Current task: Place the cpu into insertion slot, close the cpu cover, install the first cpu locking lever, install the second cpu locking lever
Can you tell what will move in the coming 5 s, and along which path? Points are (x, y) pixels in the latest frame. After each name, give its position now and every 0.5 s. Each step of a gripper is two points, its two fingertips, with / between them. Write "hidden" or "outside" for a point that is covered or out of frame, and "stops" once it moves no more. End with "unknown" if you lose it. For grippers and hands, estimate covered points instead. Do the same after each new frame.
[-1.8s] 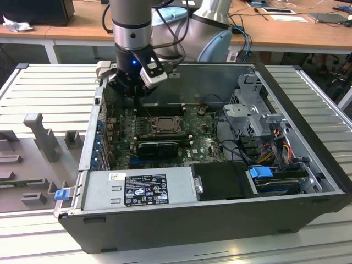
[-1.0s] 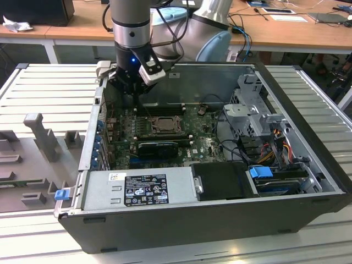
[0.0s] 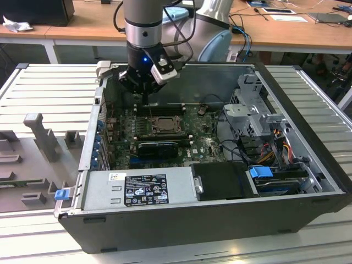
first metal CPU locking lever: (151, 111) (158, 111) (163, 112) (163, 112) (163, 112) (163, 112) (163, 112) (163, 112) (163, 113) stops
gripper: (145, 104)/(145, 104) (151, 104)/(151, 104) (158, 104)/(158, 104) (159, 104)/(159, 104) (161, 107)/(161, 107) (162, 107)/(161, 107) (164, 108)/(163, 108) (165, 109)/(165, 109) (168, 110)/(168, 110) (170, 111)/(169, 111) (170, 112)/(170, 112)

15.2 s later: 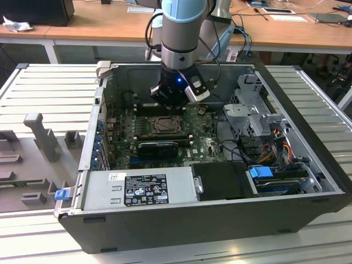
gripper: (172, 115)/(172, 115) (173, 113)/(173, 113) (173, 116)/(173, 116) (174, 115)/(174, 115) (175, 120)/(175, 120) (175, 124)/(175, 124) (175, 125)/(175, 125) (176, 127)/(175, 127) (176, 129)/(176, 129) (176, 128)/(176, 128) (175, 126)/(175, 126)

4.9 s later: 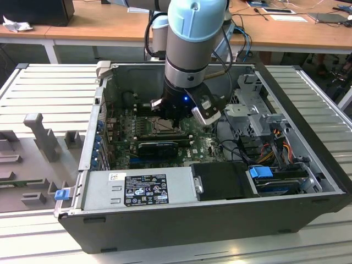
gripper: (175, 125)/(175, 125) (174, 126)/(174, 126) (173, 126)/(172, 126) (166, 127)/(165, 127) (163, 128)/(163, 128) (163, 128)/(163, 128) (162, 129)/(162, 129) (160, 132)/(160, 132) (157, 133)/(157, 133) (155, 133)/(155, 133) (152, 134)/(152, 134)

